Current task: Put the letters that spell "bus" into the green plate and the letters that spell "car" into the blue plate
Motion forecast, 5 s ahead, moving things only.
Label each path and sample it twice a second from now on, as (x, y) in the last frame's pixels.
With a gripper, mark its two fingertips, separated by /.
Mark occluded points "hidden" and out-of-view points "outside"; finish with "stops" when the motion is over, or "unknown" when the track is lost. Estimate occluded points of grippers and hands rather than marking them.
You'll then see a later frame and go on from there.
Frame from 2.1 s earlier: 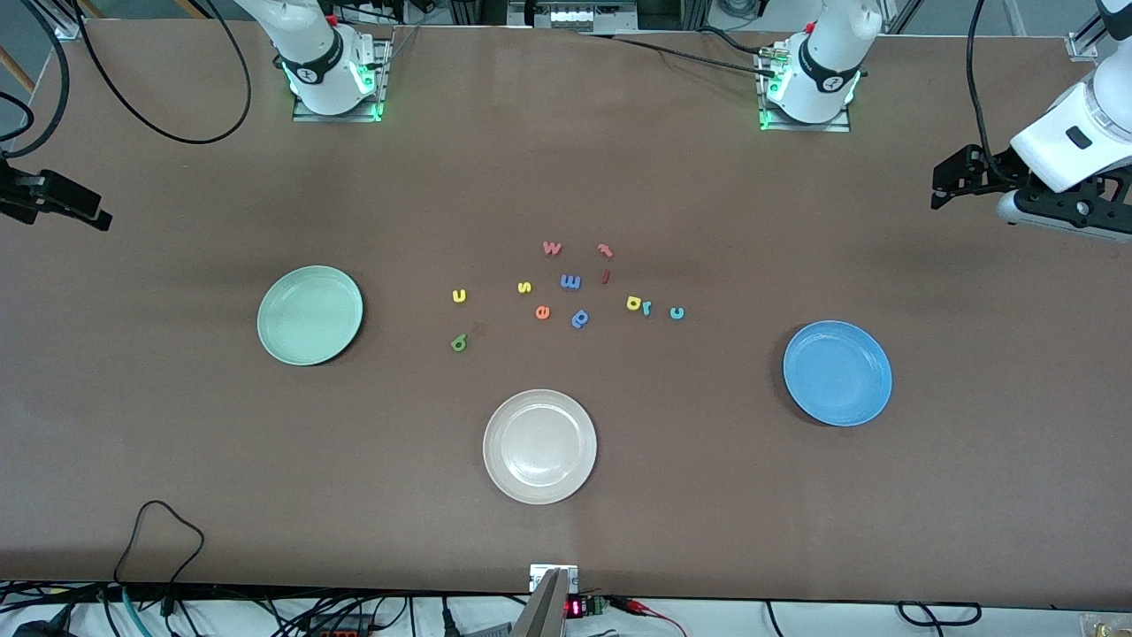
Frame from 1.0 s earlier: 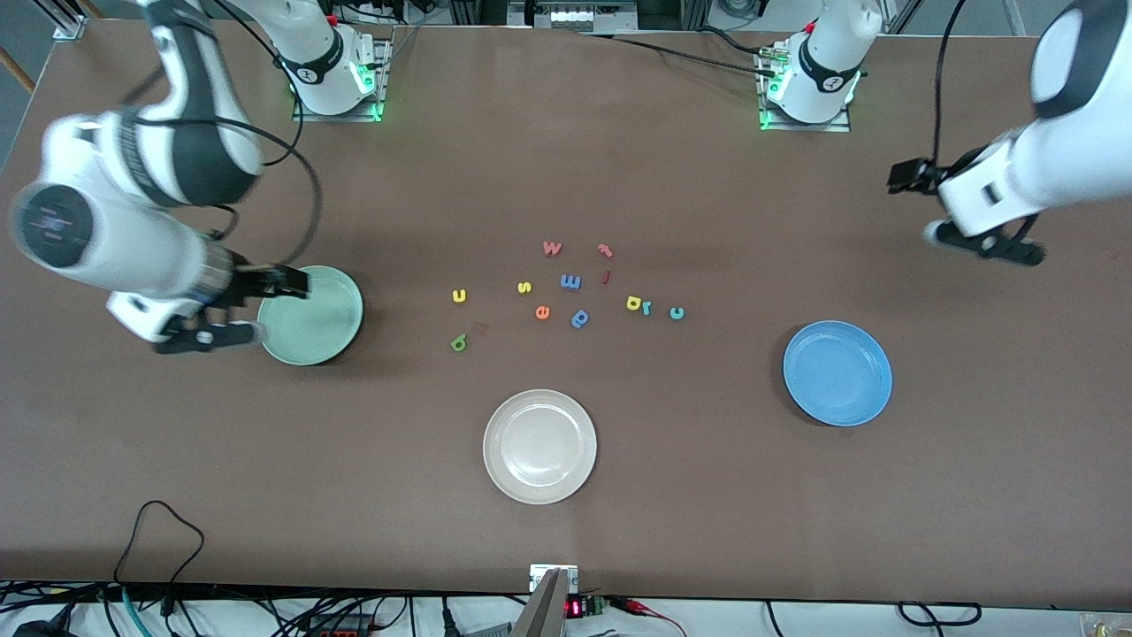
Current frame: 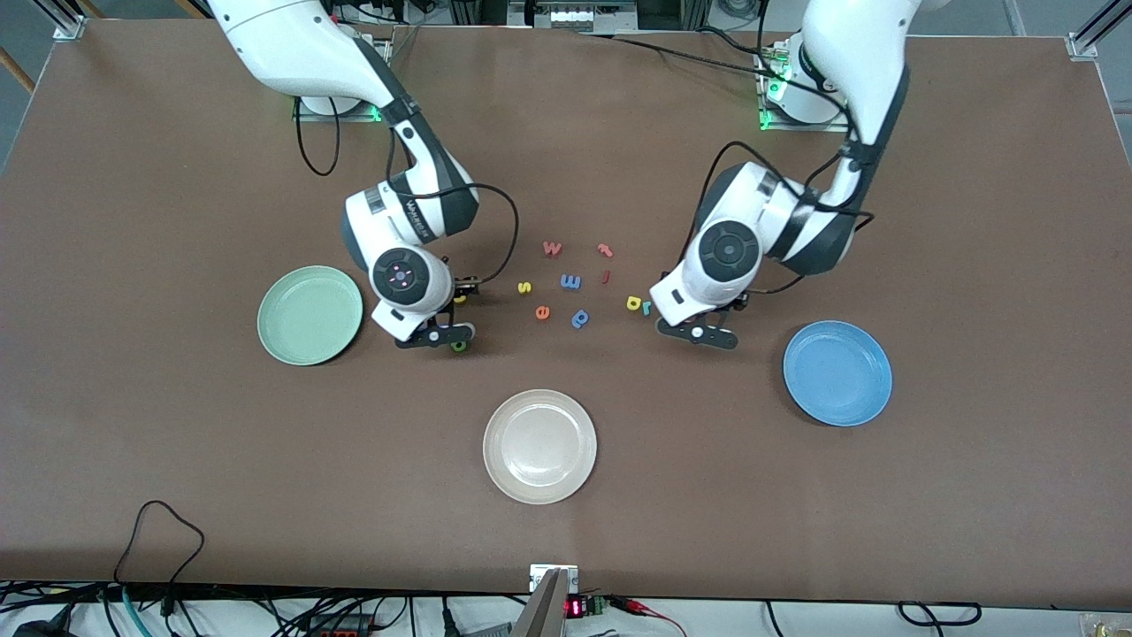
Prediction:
robot's left gripper: (673, 295)/(716, 305) (661, 305)/(693, 313) (662, 310)/(687, 317) (672, 313)/(684, 316) (754, 334)/(769, 337) (842, 355)/(857, 359) (793, 348)/(828, 362) (681, 310)/(723, 336) (617, 274)/(640, 315) (632, 279)/(632, 322) (633, 290)/(632, 316)
robot's right gripper: (428, 294)/(467, 290) (449, 287)/(479, 285) (449, 296)/(475, 295) (451, 296)/(473, 296) (454, 297)/(470, 297) (455, 299)/(467, 298) (386, 306)/(399, 308) (303, 312)/(316, 313) (314, 311)/(328, 311) (309, 326)/(349, 329) (401, 341)/(446, 340)

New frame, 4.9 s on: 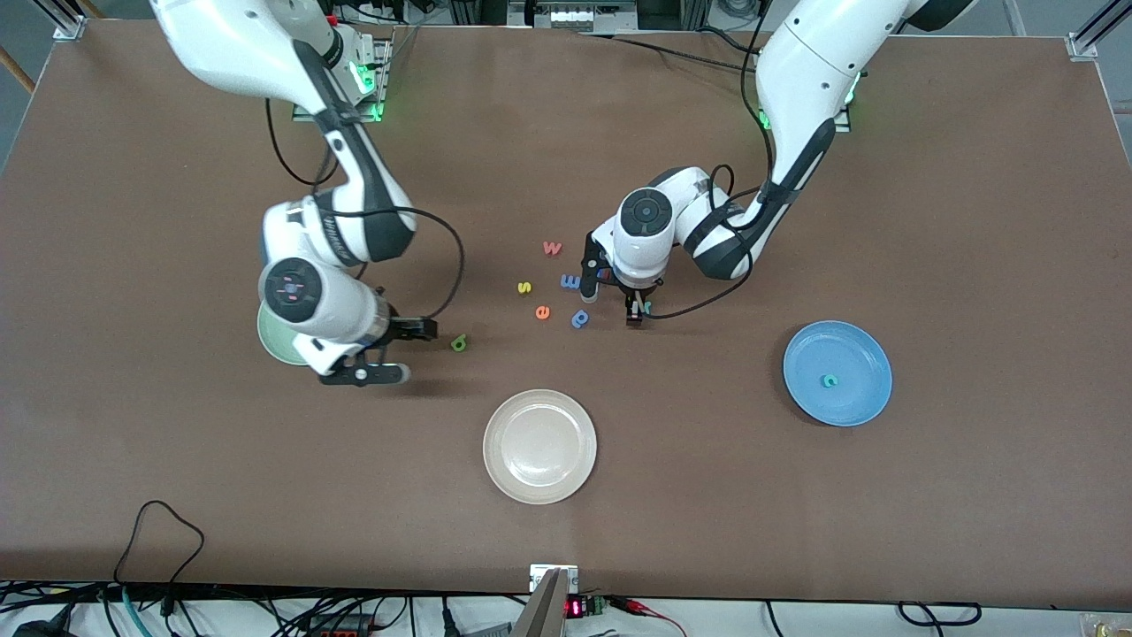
green letter b: (458, 343) (458, 343) hidden hidden hidden hidden hidden (302, 322) stops
yellow letter a: (633, 303) hidden hidden hidden hidden (801, 359) (801, 359) (801, 359) (801, 359) hidden hidden
robot's left gripper: (633, 287)/(631, 318) (632, 300)/(632, 313) (664, 300)/(664, 314) (780, 333)/(790, 346) (819, 346)/(836, 364) (767, 328)/(805, 363) (650, 301)/(697, 314) (633, 302)/(670, 310) (632, 304)/(653, 309) (649, 312)/(657, 314) (755, 340)/(765, 342)
robot's right gripper: (380, 337)/(428, 336) (436, 339)/(471, 339) (448, 342)/(475, 343) (455, 344)/(469, 344) (448, 342)/(463, 343) (361, 320)/(377, 320) (293, 318)/(308, 317) (289, 320)/(311, 319) (294, 324)/(344, 319) (381, 300)/(425, 299) (401, 293)/(444, 292)

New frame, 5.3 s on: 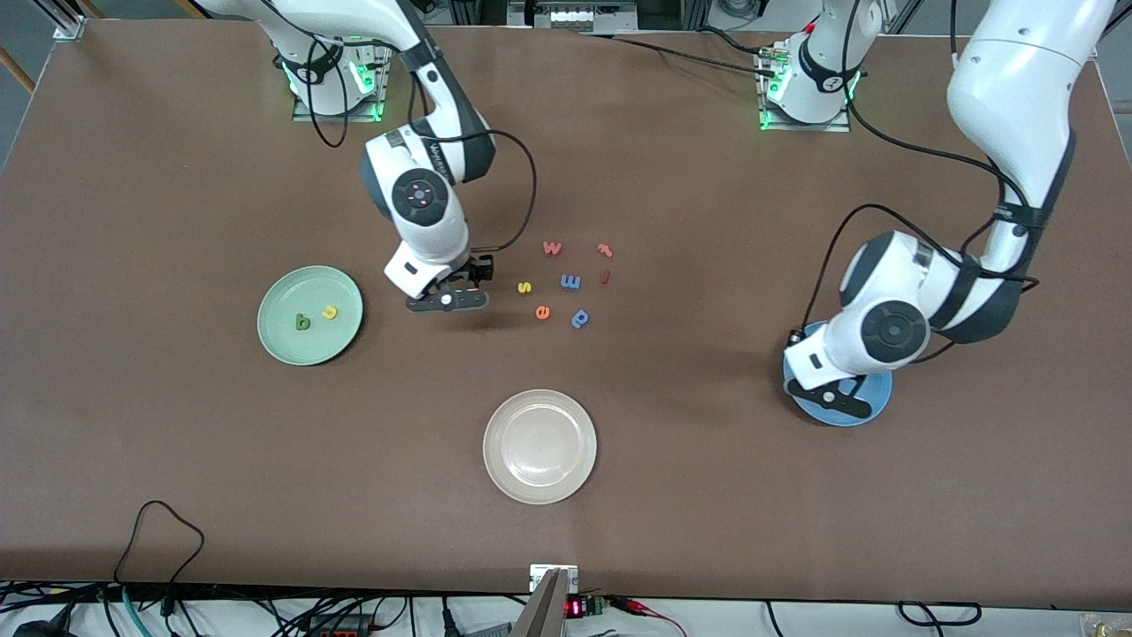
robot's left gripper: (812, 353)/(821, 356) (789, 346)/(828, 364) (833, 297)/(894, 317) (898, 272)/(969, 281) (919, 242)/(988, 246) (908, 229)/(976, 235) (908, 226)/(976, 231) (908, 225)/(980, 232) stops
robot's right gripper: (444, 286)/(479, 283) (499, 294)/(529, 294) (513, 293)/(542, 294) (515, 289)/(543, 291) (520, 289)/(541, 290) (522, 288)/(535, 289) (393, 309)/(408, 309) (326, 317)/(340, 315) (319, 301)/(333, 299) (323, 298)/(346, 297) (303, 297)/(352, 301)

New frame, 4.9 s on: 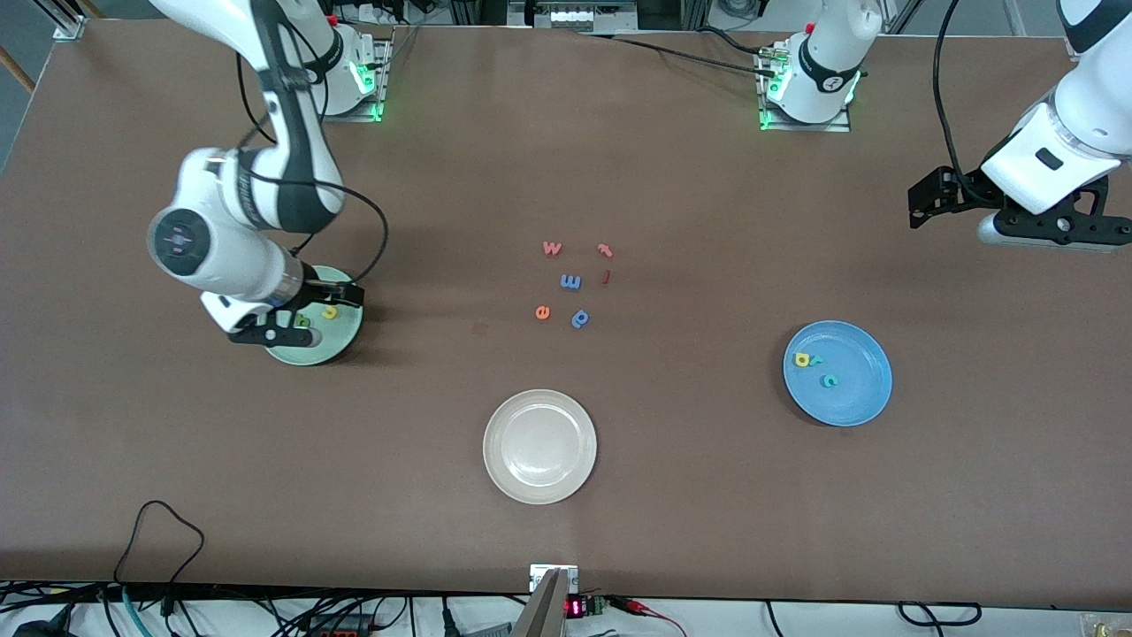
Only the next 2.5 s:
robot's right gripper: (309, 300)/(357, 302) (215, 281)/(275, 290) (66, 282)/(131, 288) (35, 267)/(102, 270) (49, 259)/(116, 263) (61, 226)/(127, 230)

